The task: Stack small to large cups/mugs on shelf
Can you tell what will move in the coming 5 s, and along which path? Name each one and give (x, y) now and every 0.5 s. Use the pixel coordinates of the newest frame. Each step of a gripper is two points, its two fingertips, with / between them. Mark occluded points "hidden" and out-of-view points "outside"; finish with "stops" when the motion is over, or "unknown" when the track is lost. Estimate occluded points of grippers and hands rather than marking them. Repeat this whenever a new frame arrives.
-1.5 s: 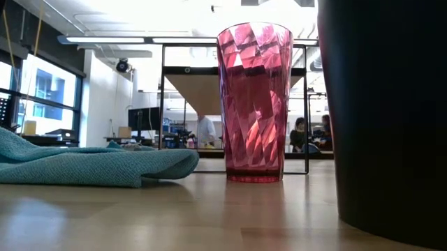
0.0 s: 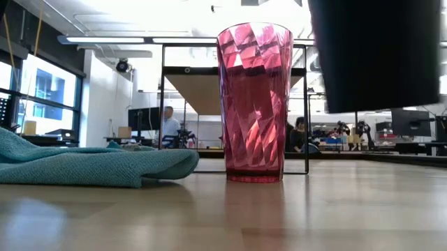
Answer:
black cup: (377, 43) (302, 24) (262, 10) (278, 4) hidden hidden hidden (242, 8) (231, 20) (227, 35) (230, 49)
pink faceted tumbler: (255, 101) (253, 102) (256, 102) (268, 102) (273, 102) stops
left gripper: outside outside outside outside outside outside outside outside outside (230, 17)/(230, 21) (232, 26)/(232, 30)

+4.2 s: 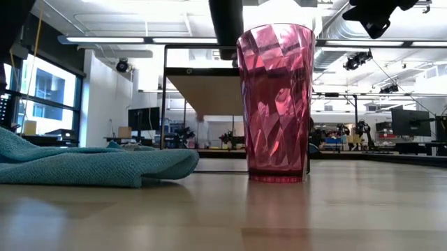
black cup: (227, 25) (228, 41) (231, 54) (232, 57) stops
left gripper: outside (230, 17)/(230, 21) (233, 31)/(233, 36) (234, 36)/(234, 40) (235, 36)/(235, 40) (238, 38)/(235, 44) (239, 37)/(234, 45) (238, 35)/(233, 43) (235, 31)/(232, 38) outside outside

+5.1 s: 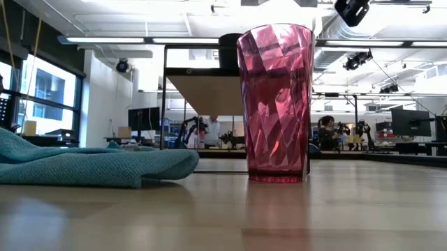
pink faceted tumbler: (277, 102) (277, 102) (277, 102) (277, 102) (277, 102) (277, 102) (277, 102) (279, 101) (284, 86) (277, 39) (266, 9)
right gripper: outside outside outside (295, 9)/(316, 0) (291, 24)/(313, 14) (286, 41)/(309, 33) (287, 51)/(299, 48) (291, 50)/(296, 53) (298, 44)/(304, 47) outside outside

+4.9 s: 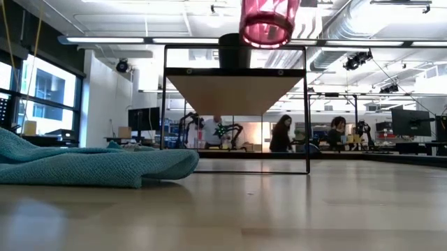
pink faceted tumbler: (270, 10) (249, 7) (242, 10) (242, 15) (242, 18) (245, 24) (246, 24) (247, 25) (246, 25) (240, 24) (242, 25)

